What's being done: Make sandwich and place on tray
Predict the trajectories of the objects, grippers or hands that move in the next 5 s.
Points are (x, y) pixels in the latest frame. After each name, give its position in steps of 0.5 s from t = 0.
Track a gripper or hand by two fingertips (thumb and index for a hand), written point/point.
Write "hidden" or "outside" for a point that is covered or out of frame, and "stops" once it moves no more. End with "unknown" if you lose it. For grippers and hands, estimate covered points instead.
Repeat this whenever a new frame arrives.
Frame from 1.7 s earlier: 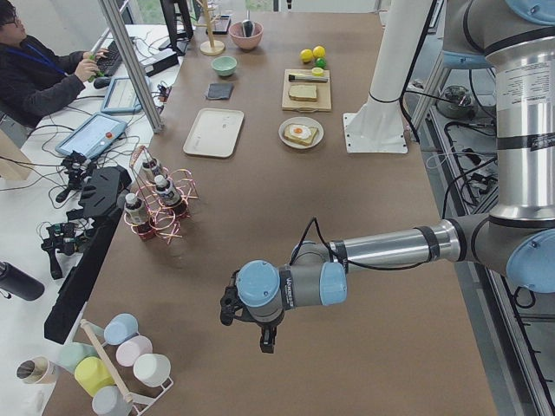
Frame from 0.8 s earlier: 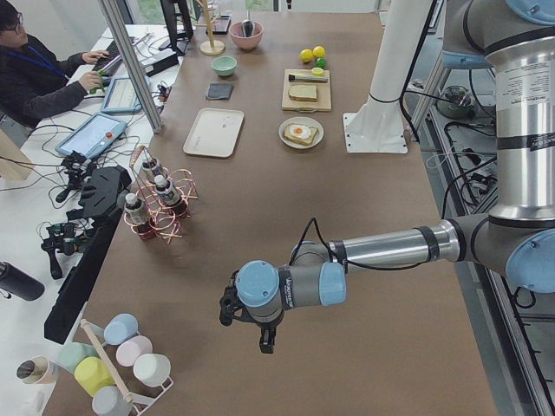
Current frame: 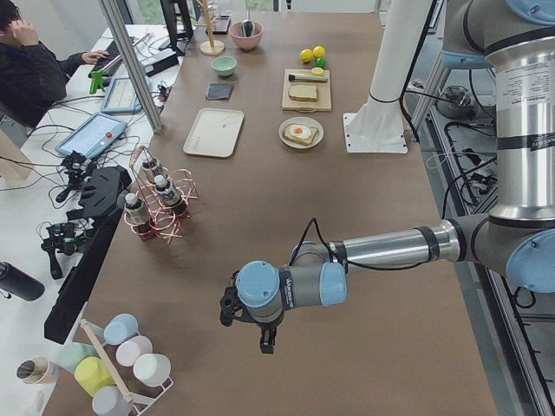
hand on the left: (13, 28)/(16, 22) (15, 32)/(18, 26) (17, 37)/(19, 30) (18, 39)/(20, 31) stops
robot's left gripper: (271, 342)/(275, 309) (271, 343)/(275, 309) (268, 340)/(273, 306) (260, 335)/(266, 302) (253, 328)/(261, 295) (238, 295)/(248, 263) (211, 249)/(222, 219) (216, 202)/(224, 176) (236, 173)/(242, 150) (243, 168)/(248, 147) (246, 154)/(251, 135)
robot's right gripper: (291, 10)/(291, 3) (291, 10)/(291, 3) (291, 10)/(291, 3) (291, 10)/(292, 4) (290, 10)/(290, 3) (278, 7)/(277, 0) (269, 9)/(268, 2) (266, 20)/(265, 13) (265, 38)/(267, 32) (270, 51)/(273, 46) (278, 68)/(281, 62)

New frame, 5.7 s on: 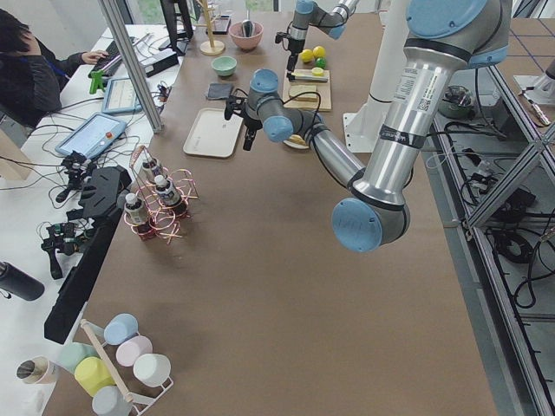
plain bread slice: (303, 92) (303, 92) (303, 92) (303, 92) (303, 92) (302, 91) (301, 88) (299, 84) (297, 81) hidden hidden
hand on the left: (20, 40)/(22, 32) (23, 38)/(24, 30) (26, 36)/(25, 27) (42, 39)/(45, 35) (66, 45)/(73, 48) (69, 47)/(76, 51) stops
hand on the right: (99, 60)/(108, 55) outside outside outside (77, 60)/(82, 68) (82, 64)/(88, 74) stops
robot's right gripper: (290, 79)/(293, 74) (293, 83)/(295, 77) (294, 86)/(296, 81) (295, 88)/(296, 84) (295, 89)/(297, 85) (297, 90)/(298, 87) (297, 86)/(297, 86) (292, 77)/(292, 76) (290, 84)/(290, 84) (295, 102)/(296, 101) (298, 113)/(299, 112)

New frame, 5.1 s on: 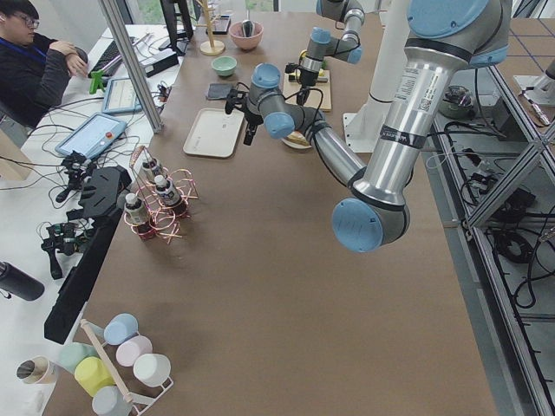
robot's left gripper: (247, 144)/(253, 125) (247, 145)/(253, 126) (247, 145)/(253, 126) (247, 145)/(253, 126) (247, 145)/(253, 126) (247, 145)/(253, 126) (250, 144)/(255, 125) (263, 144)/(266, 125) (272, 145)/(274, 126) (275, 147)/(278, 128) (278, 150)/(280, 132)
robot's right gripper: (298, 114)/(298, 113) (295, 117)/(295, 116) (294, 119)/(295, 118) (294, 120)/(295, 120) (294, 123)/(294, 122) (292, 121)/(294, 119) (284, 105)/(289, 100) (270, 84)/(274, 77) (268, 54)/(269, 45) (273, 23)/(272, 15) (282, 3)/outside

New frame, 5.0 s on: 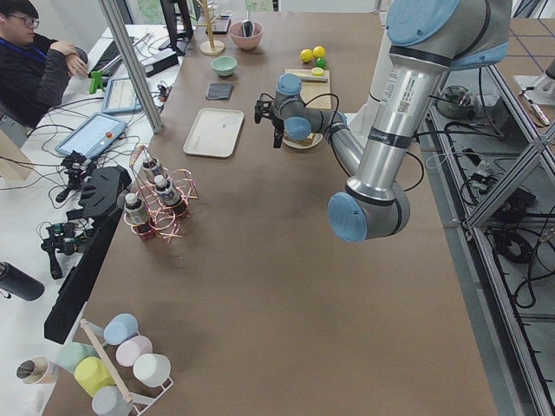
white plate with egg toast: (301, 133) (301, 133) (301, 133) (301, 133) (301, 133) (301, 133) (301, 133) (301, 132) (302, 132) (303, 132) (287, 125)
robot's left gripper: (277, 149)/(280, 131) (283, 158)/(286, 141) (285, 159)/(288, 144) (292, 153)/(294, 143) (297, 152)/(299, 143) (298, 152)/(300, 145) (298, 151)/(299, 146) (299, 151)/(300, 146) (300, 150)/(300, 147) (300, 148)/(300, 148) (292, 141)/(292, 140)

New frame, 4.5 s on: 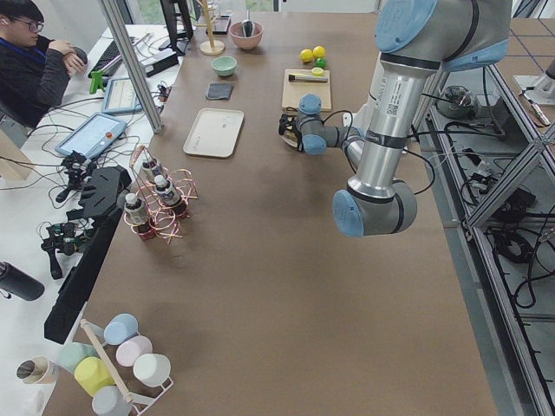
plain bread slice: (301, 127) hidden hidden hidden hidden (212, 123) stops
white plate with egg toast: (303, 132) (287, 125) (271, 119) (242, 117) (221, 119) (214, 126) stops
robot's left gripper: (300, 148)/(300, 148) (291, 141)/(291, 140) (267, 134)/(267, 134) (238, 133)/(238, 132) (220, 134)/(220, 134) (212, 140)/(212, 140) (210, 140)/(211, 139) (209, 143)/(210, 131) (220, 150)/(221, 131) (246, 167)/(248, 147) (246, 213)/(253, 191)

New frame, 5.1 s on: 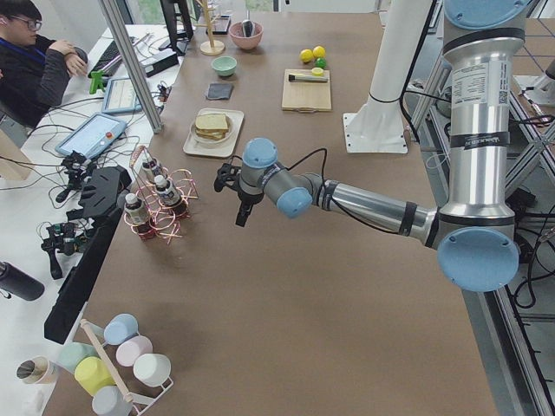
hand on the left: (69, 47)/(75, 52) (69, 47)/(75, 52) (69, 47)/(75, 52) (69, 47)/(75, 52) (69, 47)/(76, 52) (70, 48)/(76, 53) (71, 49)/(77, 55) (72, 50)/(78, 56) (74, 56)/(80, 62) (76, 67)/(82, 72) (77, 74)/(83, 79)
hand on the right: (82, 64)/(87, 73) (82, 64)/(87, 73) (82, 65)/(87, 73) (82, 65)/(88, 74) (82, 65)/(88, 74) (83, 65)/(88, 75) (83, 66)/(88, 75) (82, 67)/(86, 77) (85, 64)/(89, 70) (93, 58)/(100, 56) (98, 54)/(107, 48)
robot's left gripper: (242, 223)/(251, 201) (224, 257)/(240, 233) (248, 308)/(260, 278) (250, 318)/(261, 287) (250, 318)/(261, 286) (251, 318)/(262, 287) stops
robot's right gripper: (290, 5)/outside (289, 6)/outside (288, 6)/outside (288, 6)/outside (287, 6)/outside (287, 6)/outside (287, 7)/outside (287, 10)/(288, 4) (286, 10)/(286, 5) stops

